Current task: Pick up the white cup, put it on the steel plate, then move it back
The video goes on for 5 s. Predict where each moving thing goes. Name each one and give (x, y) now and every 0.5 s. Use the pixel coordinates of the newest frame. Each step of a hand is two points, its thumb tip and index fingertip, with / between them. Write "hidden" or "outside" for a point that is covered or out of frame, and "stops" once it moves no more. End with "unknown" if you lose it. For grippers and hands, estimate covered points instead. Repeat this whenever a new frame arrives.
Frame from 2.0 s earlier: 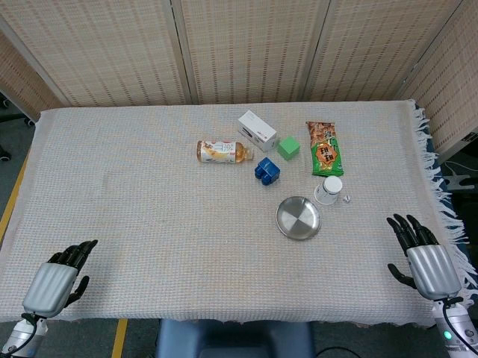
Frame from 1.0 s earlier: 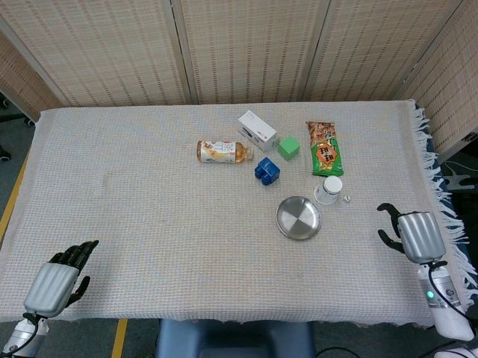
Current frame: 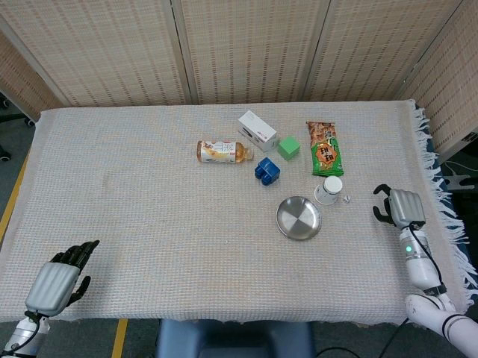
white paper cup: (329, 190) (329, 190) (329, 190) (329, 190) (329, 190) (329, 190) (329, 190) (329, 190) (329, 190) (324, 190) (318, 190)
small white die: (347, 199) (347, 199) (347, 199) (347, 199) (347, 199) (347, 199) (347, 199) (347, 199) (347, 199) (338, 203) (324, 211)
right robot hand: (374, 207)/(373, 193) (365, 204)/(365, 193) (359, 205)/(359, 194) (355, 204)/(355, 194) (351, 203)/(351, 193) (347, 202)/(346, 192) (344, 201)/(344, 195) (345, 201)/(345, 195) (347, 202)/(346, 194) (338, 206)/(338, 199) (324, 214)/(323, 206)

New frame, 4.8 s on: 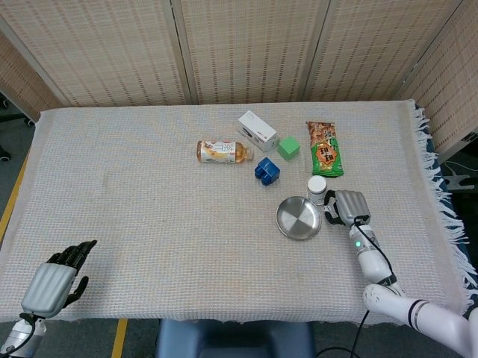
white paper cup: (317, 190) (320, 191) (322, 191) (322, 191) (322, 191) (322, 191) (320, 193) (308, 204) (305, 225) (310, 211) (303, 222)
small white die: (326, 209) (320, 213) (311, 222) (306, 227) (305, 227) (305, 227) (305, 227) (305, 227) hidden hidden hidden
right robot hand: (326, 213)/(326, 204) (320, 217)/(319, 209) (316, 223)/(311, 205) (319, 215)/(313, 189) (321, 201)/(318, 177) (319, 196)/(317, 175) (318, 199)/(318, 181) (308, 210)/(307, 192) (304, 230)/(302, 212) (309, 219)/(307, 200) (300, 229)/(298, 211)

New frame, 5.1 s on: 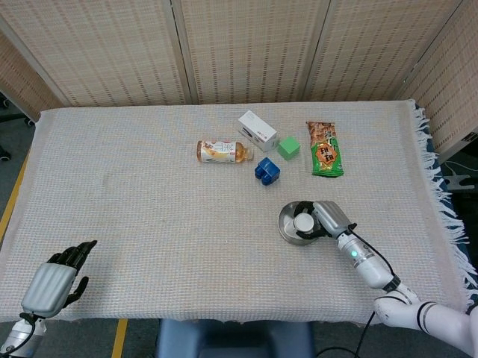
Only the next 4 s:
white paper cup: (301, 225) (313, 205) (303, 221) (309, 213) (314, 211) (336, 206) (345, 203) (341, 201) (341, 201)
round steel plate: (300, 223) (305, 213) (302, 219) stops
right robot hand: (297, 233)/(295, 215) (308, 215)/(307, 197) (298, 229)/(297, 211) (304, 221)/(303, 203) (309, 219)/(309, 201) (331, 213)/(331, 193) (341, 210)/(343, 184) (347, 216)/(348, 176) (367, 235)/(367, 192)

